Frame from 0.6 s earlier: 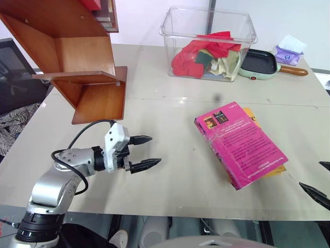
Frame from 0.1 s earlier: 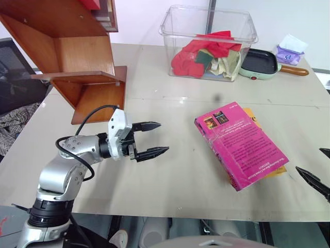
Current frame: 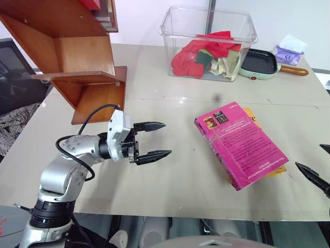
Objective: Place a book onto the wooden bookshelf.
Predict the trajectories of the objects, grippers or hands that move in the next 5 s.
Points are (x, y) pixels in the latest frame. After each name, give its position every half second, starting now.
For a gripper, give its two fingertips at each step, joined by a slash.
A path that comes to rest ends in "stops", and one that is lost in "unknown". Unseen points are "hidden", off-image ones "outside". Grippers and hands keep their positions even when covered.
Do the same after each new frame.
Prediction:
pink paperback book: (240, 145) (240, 145) (240, 145) (239, 145) (233, 146) (233, 146) (233, 146) (233, 146) (233, 145) (227, 136) (194, 93)
left gripper: (166, 125)/(172, 151) (164, 130)/(170, 157) (162, 135)/(168, 164) (161, 139)/(166, 169) (160, 137)/(166, 168) (162, 139)/(171, 164) (172, 146)/(176, 161) (196, 151)/(193, 154) (217, 136)/(212, 144) (209, 129)/(207, 135) (184, 90)/(183, 98)
right gripper: (319, 145)/(295, 162) (296, 139)/(280, 151) (273, 133)/(265, 140) (253, 129)/(252, 132) (247, 132)/(246, 135) (299, 133)/(288, 153) (310, 138)/(300, 169) (304, 140)/(296, 176) (302, 148)/(291, 184) (302, 147)/(288, 181) (285, 128)/(271, 159)

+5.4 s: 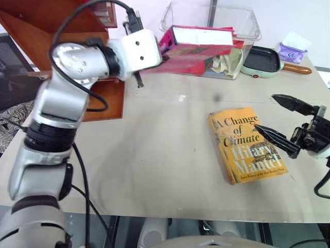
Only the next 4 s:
pink paperback book: (186, 50) (128, 37) (97, 22) (62, 54) (74, 57) (73, 61) (72, 64) (70, 65) (69, 68)
left gripper: (180, 42)/(183, 50) (125, 29)/(127, 38) (93, 9)/(95, 18) (63, 42)/(65, 51) (79, 49)/(81, 57) (85, 53)/(87, 67) (91, 59)/(97, 79) (107, 79)/(122, 108) (144, 131)/(158, 150)
right gripper: (271, 96)/(254, 125) (262, 81)/(246, 111) (258, 77)/(244, 107) (249, 73)/(236, 105) (258, 73)/(241, 102) (260, 64)/(242, 94) (263, 59)/(245, 89) (276, 80)/(259, 106) (301, 125)/(285, 145)

